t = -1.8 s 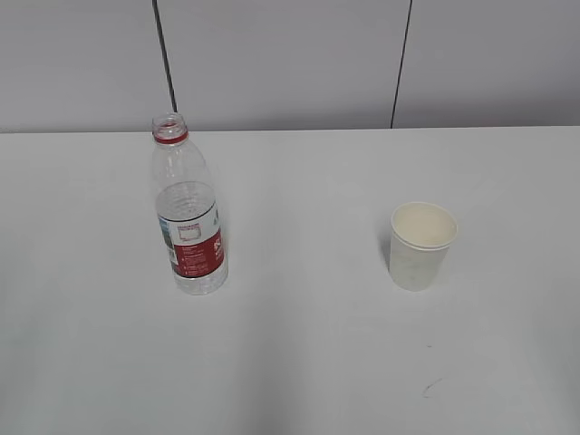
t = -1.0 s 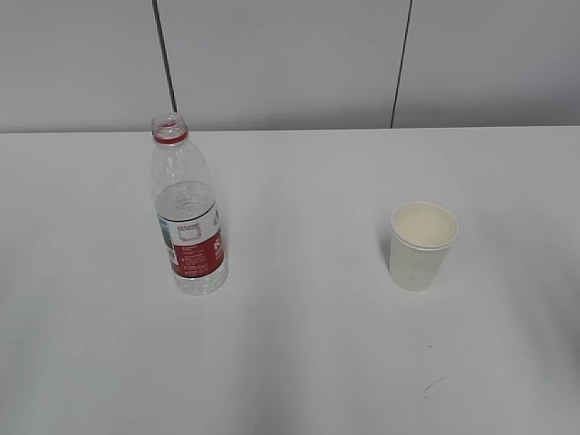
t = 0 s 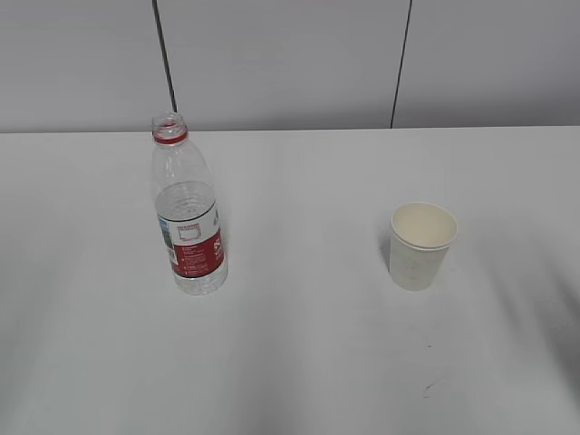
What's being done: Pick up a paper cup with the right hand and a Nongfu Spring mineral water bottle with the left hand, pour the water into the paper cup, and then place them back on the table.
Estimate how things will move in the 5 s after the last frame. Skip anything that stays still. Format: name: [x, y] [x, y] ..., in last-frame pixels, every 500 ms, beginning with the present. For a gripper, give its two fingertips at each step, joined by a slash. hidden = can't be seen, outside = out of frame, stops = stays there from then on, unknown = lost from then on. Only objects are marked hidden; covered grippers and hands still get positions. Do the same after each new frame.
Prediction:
robot's left gripper: outside outside outside outside outside outside outside outside/[0, 108] outside/[0, 108] outside/[6, 123] outside/[36, 160]
robot's right gripper: outside [510, 226]/[562, 212] [448, 286]/[487, 268] [454, 284]/[495, 271] [450, 290]/[489, 275] [445, 312]/[483, 301] [436, 284]/[477, 274] [418, 273]/[457, 262] [400, 265]/[436, 253] [389, 262]/[423, 250] [388, 263]/[422, 250]

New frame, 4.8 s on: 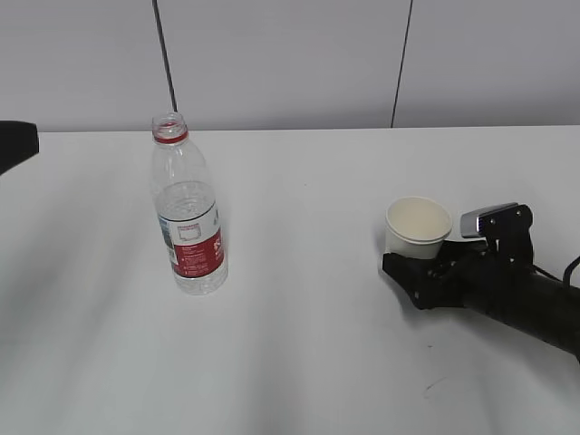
clear water bottle with red label: [188, 210] [188, 210] [188, 210] [188, 210] [188, 209] [187, 206] [187, 205] [194, 208] [183, 187] [152, 133] [166, 114]
white paper cup: [416, 240] [419, 238] [420, 237] [420, 237] [420, 237] [420, 237] [420, 236] [384, 256] [328, 252] [292, 235] [276, 229]
robot's left gripper: outside/[15, 133] outside/[39, 180] [28, 180]/[81, 191] [124, 206]/[168, 224] [174, 208]/[215, 224] [196, 198]/[222, 208] [197, 199]/[221, 207] [206, 203]/[230, 217] [191, 178]/[215, 196] [155, 122]/[183, 140] [168, 98]/[193, 123]
robot's right gripper: [388, 262]/[422, 250] [391, 260]/[425, 249] [394, 258]/[427, 248] [394, 257]/[427, 248] [394, 257]/[427, 248] [394, 257]/[427, 248] [396, 257]/[425, 248] [366, 283]/[387, 263] [306, 286]/[323, 261] [278, 261]/[291, 239] [268, 261]/[276, 238]

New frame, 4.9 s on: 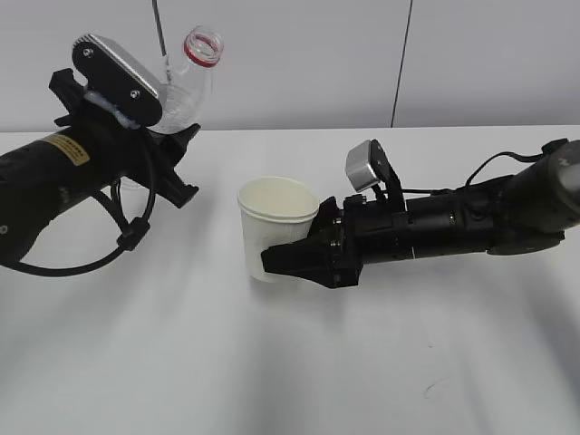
robot's left gripper: [167, 101]/[192, 124] [173, 101]/[191, 130] [176, 99]/[188, 131] [178, 94]/[186, 126] [179, 89]/[184, 122] [177, 86]/[182, 118] stops

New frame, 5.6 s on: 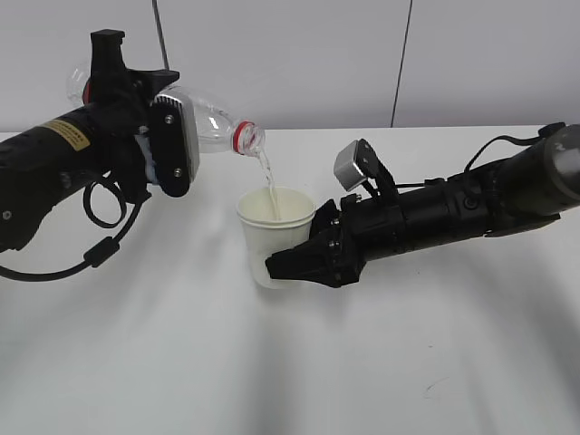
clear water bottle with red label: [161, 112] [158, 111] [153, 111] [153, 110] [156, 108] [158, 104] [155, 102] [158, 126] [167, 163] stops
white paper cup: [276, 237] [276, 237] [275, 234] [276, 226] [277, 219] [279, 211] [285, 198] [295, 180] [301, 168] [343, 143] [370, 140]
robot's left gripper: [176, 81]/[180, 113] [172, 80]/[177, 112] [165, 79]/[171, 112] [164, 79]/[171, 112] [163, 79]/[172, 111] [157, 81]/[178, 109] [156, 99]/[184, 113] [164, 122]/[192, 125] [175, 163]/[200, 166] stops
robot's right gripper: [272, 266]/[280, 244] [272, 266]/[280, 244] [271, 263]/[279, 240] [271, 255]/[280, 230] [271, 248]/[282, 223] [271, 240]/[283, 216] [276, 223]/[291, 203] [282, 205]/[300, 187] [286, 195]/[305, 178] [326, 166]/[349, 155] [358, 157]/[381, 148]

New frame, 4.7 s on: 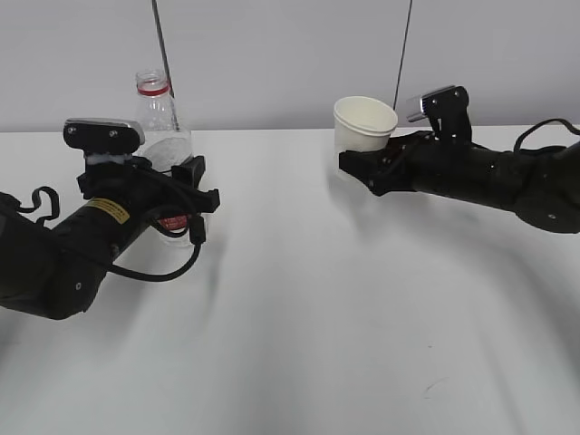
white paper cup: [363, 139] [374, 141] [383, 148] [384, 170] [385, 173] [387, 176] stops
robot's right gripper: [344, 160]/[366, 151] [360, 156]/[384, 147] [366, 166]/[389, 154] [367, 185]/[391, 175] [365, 196]/[389, 187] [365, 201]/[388, 191] [370, 194]/[396, 188] [367, 195]/[397, 187] [367, 200]/[398, 191] [369, 199]/[400, 190] [373, 201]/[403, 192]

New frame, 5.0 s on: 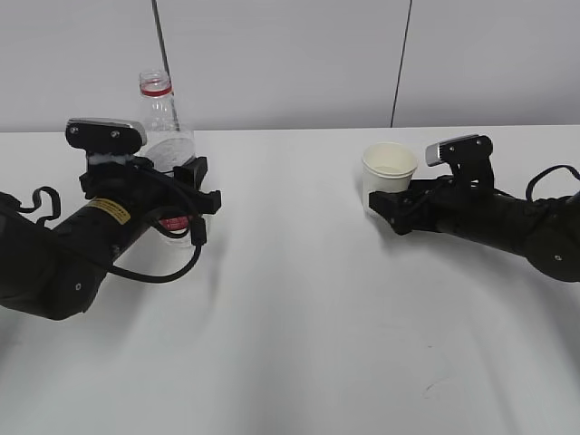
clear water bottle with red label: [170, 164] [171, 165] [177, 153] [188, 153] stops
robot's left gripper: [177, 159]/[202, 163] [177, 161]/[202, 164] [179, 148]/[204, 152] [192, 150]/[216, 153] [190, 150]/[214, 152] [180, 141]/[219, 145] [167, 87]/[211, 90] [151, 24]/[199, 30] outside [101, 56]/[152, 66] [12, 166]/[68, 181]
robot's right gripper: [372, 201]/[402, 191] [378, 210]/[409, 200] [391, 203]/[424, 192] [398, 189]/[432, 178] [400, 189]/[435, 178] [413, 189]/[449, 176] [445, 160]/[487, 146] [465, 149]/[511, 138] [508, 156]/[561, 147] [529, 192]/outside outside

